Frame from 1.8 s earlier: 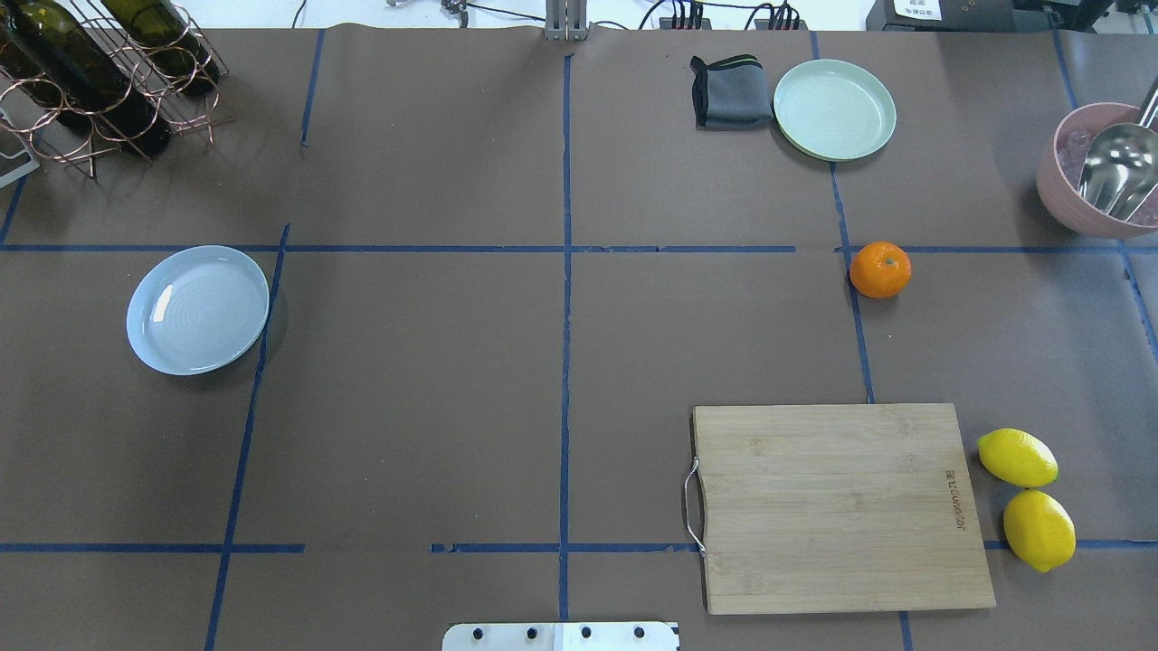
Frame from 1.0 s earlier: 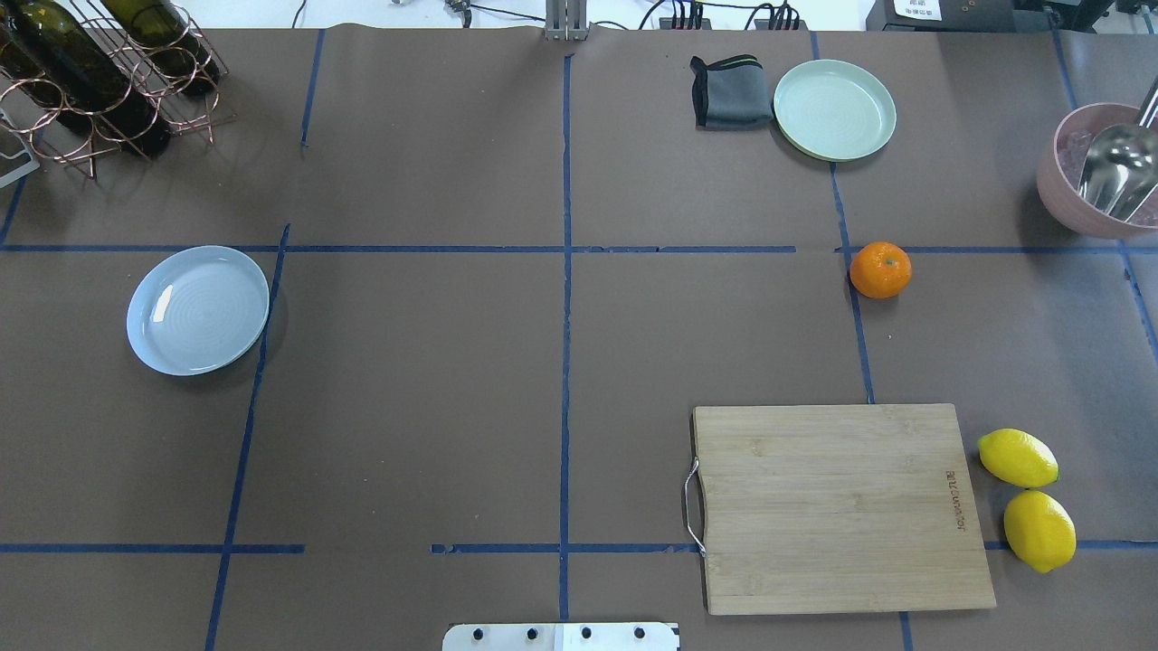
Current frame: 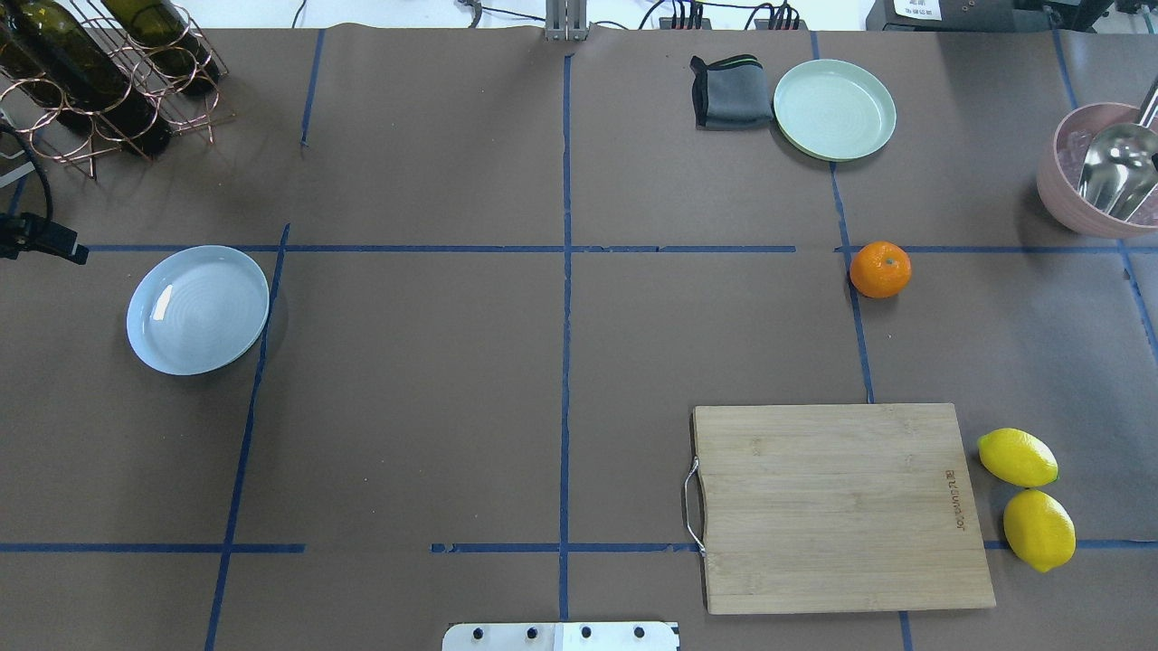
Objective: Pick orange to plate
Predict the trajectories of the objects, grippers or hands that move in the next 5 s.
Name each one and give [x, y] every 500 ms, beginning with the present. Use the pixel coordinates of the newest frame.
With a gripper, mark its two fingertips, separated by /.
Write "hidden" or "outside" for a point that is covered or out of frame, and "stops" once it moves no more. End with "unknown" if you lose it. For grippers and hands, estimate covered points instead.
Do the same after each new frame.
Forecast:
light blue plate: [197, 309] [197, 309] [197, 309] [197, 309] [198, 312] [208, 281] [226, 214] [364, 213] [502, 235] [545, 254] [550, 268]
robot's left gripper: [19, 253]/[81, 258] [77, 287]/[138, 287] [101, 305]/[158, 305] [105, 311]/[156, 311] [117, 314]/[149, 314] [139, 315]/[141, 315] [131, 240]/[132, 239] [295, 206]/[296, 205] [443, 263]/[444, 262] [481, 280]/[482, 280] [488, 289]/[490, 287]
robot's right gripper: outside outside outside outside [1156, 153]/outside [1152, 142]/outside [1125, 132]/outside [1056, 120]/[1124, 129] [1017, 122]/[1084, 133] [1008, 125]/[1076, 136] [1007, 126]/[1074, 137]

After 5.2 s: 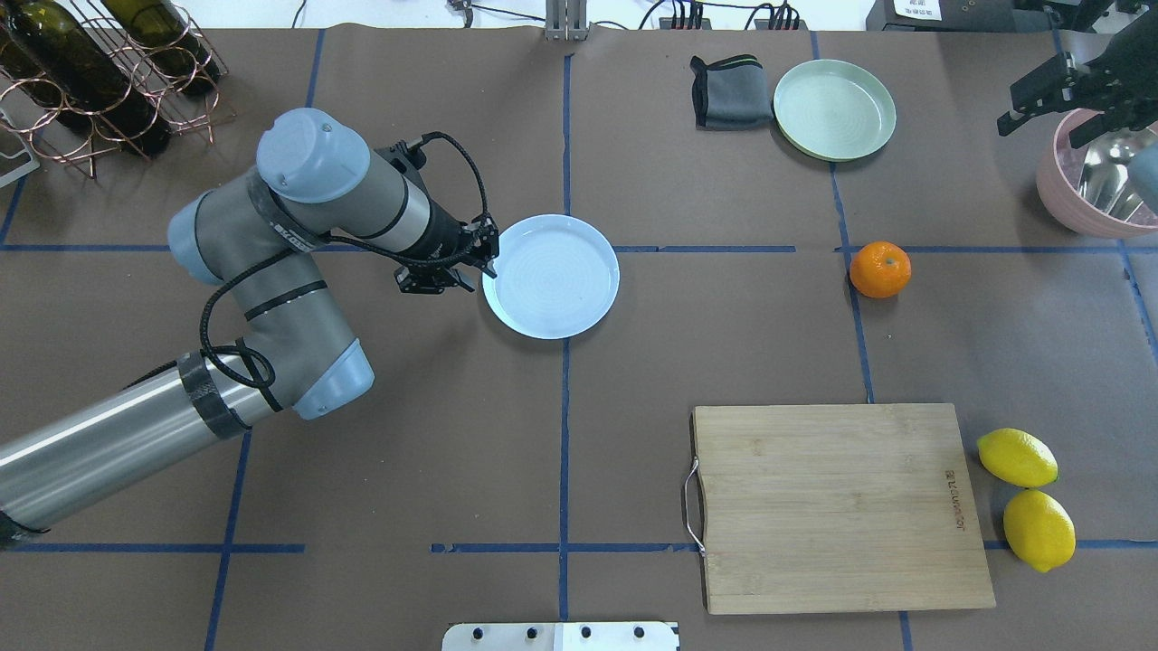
orange: [879, 269] [879, 269] [879, 269] [879, 269] [881, 268] [877, 259] [866, 247] [754, 202] [617, 252] [556, 278] [544, 272]
robot's left gripper: [473, 282]/[489, 271] [390, 238]/[451, 208] [322, 193]/[390, 168] [316, 189]/[384, 164] [313, 190]/[381, 166] [308, 193]/[375, 168] [298, 189]/[365, 165] [210, 158]/[280, 150] [154, 151]/[226, 149] stops
robot's right gripper: [1004, 130]/[1071, 141] [953, 170]/[1021, 177] [871, 229]/[934, 234] [850, 262]/[913, 263] [859, 273]/[922, 273] [854, 276]/[916, 276] [841, 251]/[892, 252] [735, 196]/[788, 206] [586, 255]/[639, 269] [532, 278]/[582, 290] [507, 251]/[570, 267]

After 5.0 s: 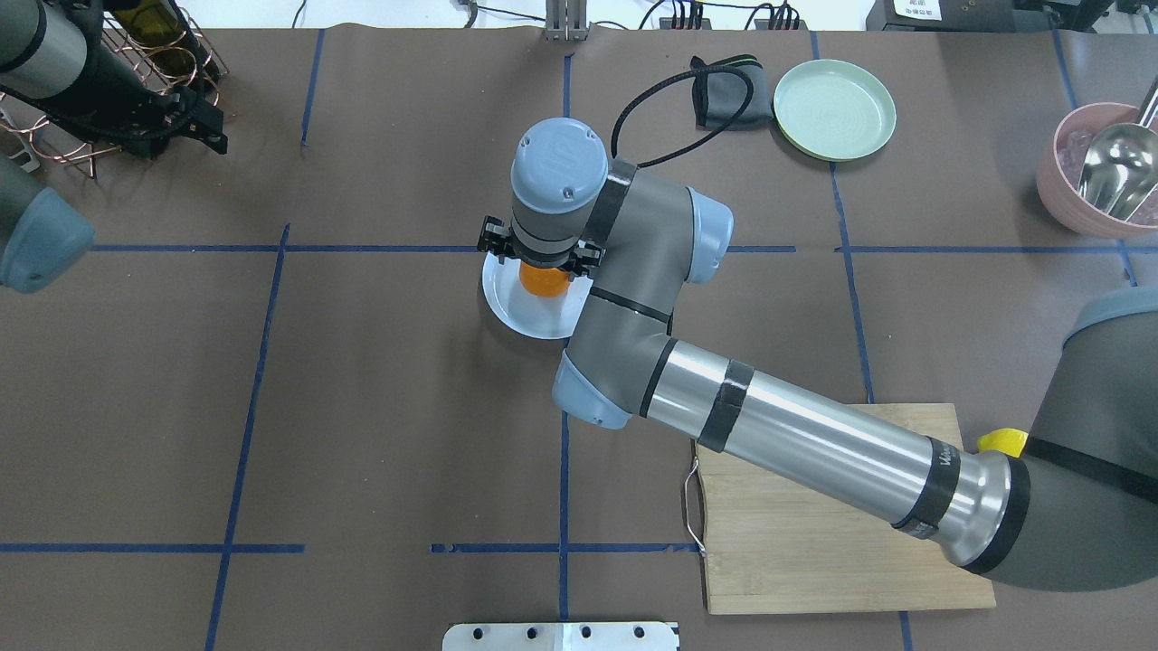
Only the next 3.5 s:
robot's left gripper: [149, 149]/[221, 147] [150, 150]/[221, 150] [106, 164]/[178, 167] outside/[67, 152] outside outside outside outside
robot's right gripper: [509, 257]/[570, 272] [557, 193]/[625, 208] [813, 133]/[888, 125] [1075, 136]/[1147, 126] outside outside outside outside

